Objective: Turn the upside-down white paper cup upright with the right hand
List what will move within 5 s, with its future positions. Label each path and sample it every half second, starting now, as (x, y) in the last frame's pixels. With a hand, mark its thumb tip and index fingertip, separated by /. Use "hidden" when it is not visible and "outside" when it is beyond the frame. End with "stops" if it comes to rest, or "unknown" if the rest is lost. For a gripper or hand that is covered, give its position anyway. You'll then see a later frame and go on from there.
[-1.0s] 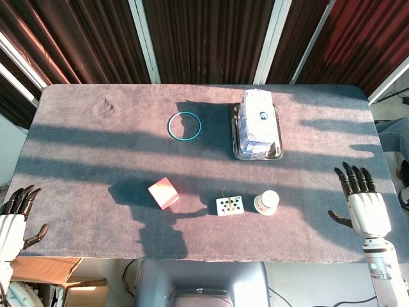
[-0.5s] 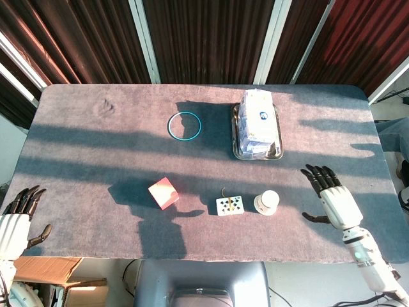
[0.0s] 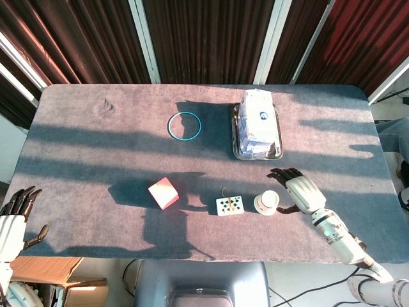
white paper cup: (267, 203) (267, 203) (264, 201) (262, 199) (264, 204) (272, 202) (276, 201) (274, 200) (274, 200) (268, 205) (271, 212)
right robot hand: (277, 209)/(267, 176) (271, 211)/(263, 185) (267, 209)/(264, 189) (266, 208)/(263, 188) (269, 212)/(266, 193) (279, 213)/(272, 188) (285, 215)/(272, 180) (279, 213)/(266, 187) (275, 211)/(266, 190) (268, 217)/(261, 196) (271, 225)/(263, 204)

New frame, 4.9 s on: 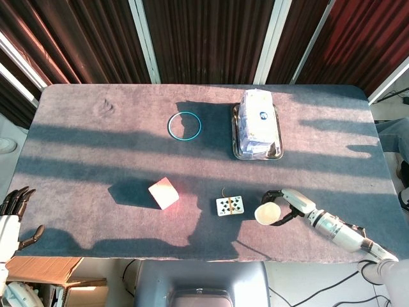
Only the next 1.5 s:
white paper cup: (268, 212) (279, 209) stops
right robot hand: (270, 224)/(261, 204) (275, 225)/(267, 205) (285, 223)/(275, 189) (291, 222)/(280, 180)

